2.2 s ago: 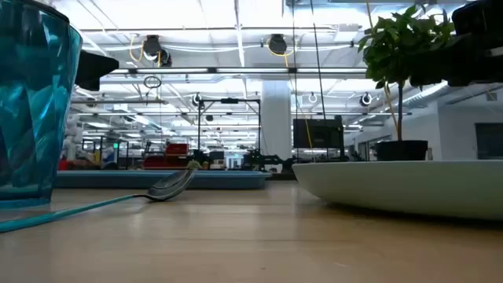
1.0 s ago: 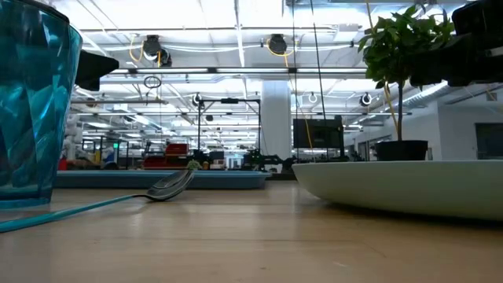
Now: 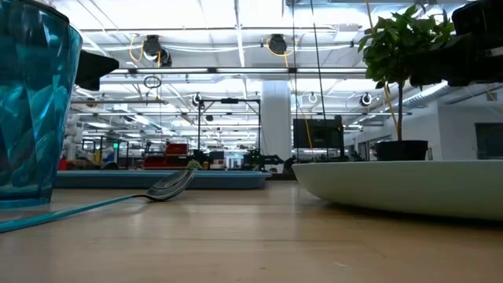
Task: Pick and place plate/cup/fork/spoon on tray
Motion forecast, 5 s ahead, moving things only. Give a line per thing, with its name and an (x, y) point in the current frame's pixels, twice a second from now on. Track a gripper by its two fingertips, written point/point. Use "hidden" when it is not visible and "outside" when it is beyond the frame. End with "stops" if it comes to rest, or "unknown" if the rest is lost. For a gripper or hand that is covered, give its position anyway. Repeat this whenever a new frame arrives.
translucent blue cup: (33, 104) (33, 104) (33, 104) (33, 104) (33, 104) (33, 104) (33, 104) (33, 103) (34, 102) (34, 101) (47, 87)
robot's left gripper: (115, 77)/(112, 76) (115, 77)/(112, 76) (115, 77)/(112, 76) (115, 65)/(112, 63) outside outside outside outside outside outside outside
robot's right gripper: (403, 70)/(403, 70) (403, 70)/(403, 70) (403, 70)/(403, 70) (403, 70)/(403, 70) (403, 69)/(403, 69) (401, 45)/(401, 45) (399, 45)/(399, 45) (384, 60)/(384, 60) (385, 46)/(385, 46) stops

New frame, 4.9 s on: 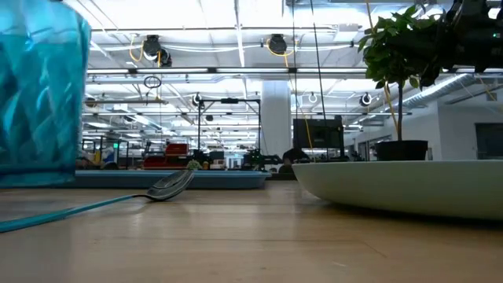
translucent blue cup: (40, 90) (90, 63) (123, 68) (126, 84) (122, 115) (118, 140) (116, 142) (115, 144) stops
robot's left gripper: outside (61, 35)/(60, 35) (107, 47)/(106, 48) (120, 68)/(120, 68) (123, 100)/(123, 100) (123, 122)/(124, 122) (119, 130)/(120, 130) (118, 130)/(121, 130) (116, 115)/(120, 116) (136, 61)/(141, 56) outside
robot's right gripper: (385, 48)/(385, 48) (385, 48)/(385, 48) (385, 49)/(385, 49) (386, 42)/(386, 42) (385, 46)/(385, 46) (385, 51)/(385, 51) (386, 50)/(386, 50) (386, 50)/(386, 50) (386, 50)/(386, 50) (385, 45)/(385, 45) (372, 3)/(372, 3)

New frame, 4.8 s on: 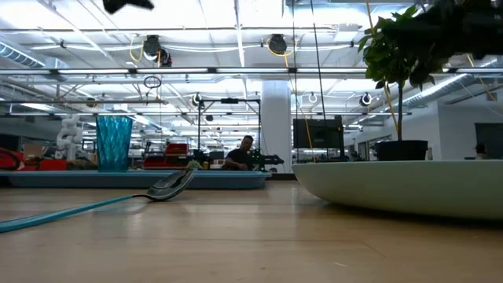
pale green plate: (410, 187) (410, 187) (410, 187) (410, 187) (413, 187) (415, 170) (399, 87) (328, 41) (254, 78) (181, 116) (152, 139)
robot's left gripper: (147, 14)/(147, 2) outside outside outside outside outside outside outside outside outside outside
robot's right gripper: (380, 25)/(380, 25) outside outside outside outside outside outside outside (226, 37)/(226, 37) (176, 101)/(176, 101) (149, 139)/(149, 139)

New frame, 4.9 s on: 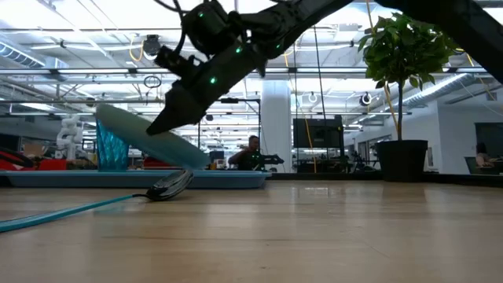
pale green plate: (152, 138) (149, 144) (142, 156) (144, 164) (145, 169) stops
robot's right gripper: (151, 134)/(151, 134) (153, 145)/(153, 145) (148, 156)/(148, 155) (150, 157)/(151, 155) (148, 139)/(153, 136) (203, 90)/(210, 90) (335, 43)/(338, 48) outside outside outside outside

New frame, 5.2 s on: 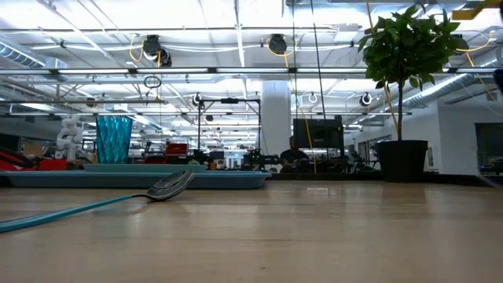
fork with pale handle: (495, 183) (418, 156) (251, 64) (228, 55) (222, 110) (216, 152) (222, 171) hidden hidden hidden hidden
robot's right gripper: outside (397, 146)/(397, 146) (245, 56)/(245, 56) (227, 51)/(227, 51) (223, 105)/(223, 105) (219, 146)/(219, 146) (228, 162)/(228, 162) (225, 166)/(225, 167) (224, 166)/(228, 169) (221, 155)/(225, 158) (219, 148)/(221, 149)

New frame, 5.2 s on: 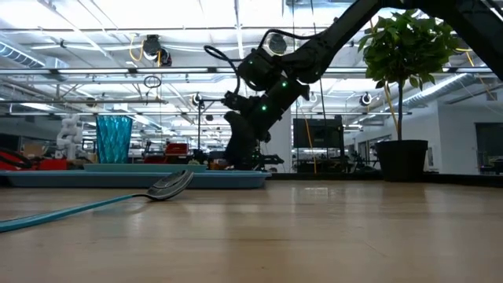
robot's right gripper: (226, 158)/(227, 158) (239, 165)/(239, 165) (233, 169)/(234, 169) (222, 182)/(223, 182) (216, 183)/(216, 182) (220, 183)/(220, 182) (221, 183)/(222, 182) (219, 181)/(220, 181) (219, 180)/(220, 179) (219, 166)/(219, 166) (262, 104)/(262, 104)

